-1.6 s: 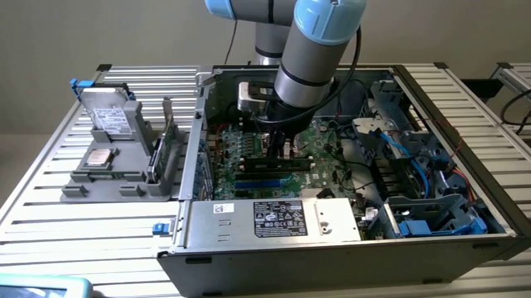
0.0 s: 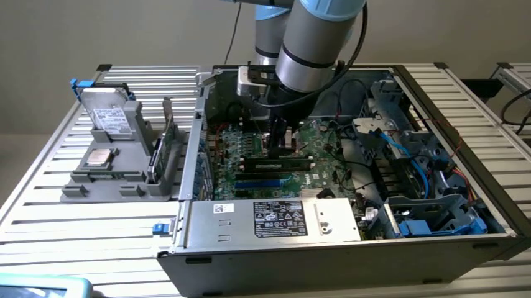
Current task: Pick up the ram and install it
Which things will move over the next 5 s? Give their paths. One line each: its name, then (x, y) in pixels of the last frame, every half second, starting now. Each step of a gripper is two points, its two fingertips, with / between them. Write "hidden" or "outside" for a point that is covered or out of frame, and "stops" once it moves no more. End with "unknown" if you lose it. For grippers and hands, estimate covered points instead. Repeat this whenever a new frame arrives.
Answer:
gripper: (272, 148)/(273, 157) (273, 144)/(274, 153) (280, 144)/(281, 153) (285, 144)/(286, 153) (285, 143)/(287, 153) (285, 144)/(287, 152) (286, 148)/(286, 149) stops

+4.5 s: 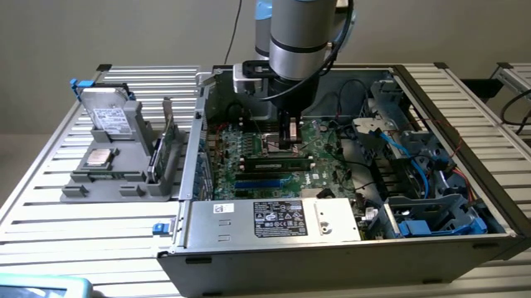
gripper: (284, 147)/(284, 147) (284, 147)/(284, 147) (284, 147)/(284, 147) (284, 147)/(284, 147) (284, 147)/(284, 148) (289, 150)/(289, 150) (295, 152)/(295, 152) (295, 154)/(295, 154) stops

